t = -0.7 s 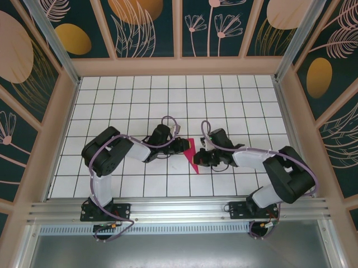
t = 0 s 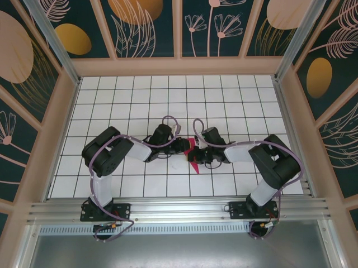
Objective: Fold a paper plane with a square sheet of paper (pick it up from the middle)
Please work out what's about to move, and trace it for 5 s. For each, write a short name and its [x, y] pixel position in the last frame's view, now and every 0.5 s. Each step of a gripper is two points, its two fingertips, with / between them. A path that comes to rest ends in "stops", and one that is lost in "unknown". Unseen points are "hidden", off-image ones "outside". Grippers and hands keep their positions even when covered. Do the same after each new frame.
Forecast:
red paper plane: [190, 152] [191, 153] [191, 152] [190, 152] [189, 151] [189, 150] [189, 150] [188, 150] [186, 149] [183, 148] [182, 143]
robot's left gripper: [188, 146]/[190, 146] [188, 146]/[190, 146] [189, 146]/[190, 146] [189, 146]/[191, 145] [186, 140]/[191, 138] [173, 137]/[180, 135] [182, 139]/[193, 136] [177, 144]/[189, 141] [166, 141]/[177, 138] [163, 141]/[174, 137] [154, 141]/[166, 136]
robot's right gripper: [188, 160]/[188, 160] [192, 165]/[192, 165] [194, 169]/[195, 169] [198, 176]/[198, 176] [202, 165]/[205, 166] [205, 155]/[209, 156] [205, 152]/[209, 154] [200, 152]/[204, 154] [189, 154]/[194, 155] [183, 155]/[187, 155] [183, 146]/[184, 145]

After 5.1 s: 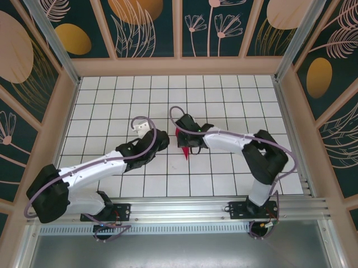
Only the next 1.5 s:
robot's left gripper: [151, 141]/[163, 136] [136, 142]/[147, 135] [116, 137]/[134, 126] [90, 137]/[110, 129]
robot's right gripper: [184, 140]/[185, 140] [183, 137]/[187, 137] [191, 117]/[207, 117] [244, 131]/[259, 135]

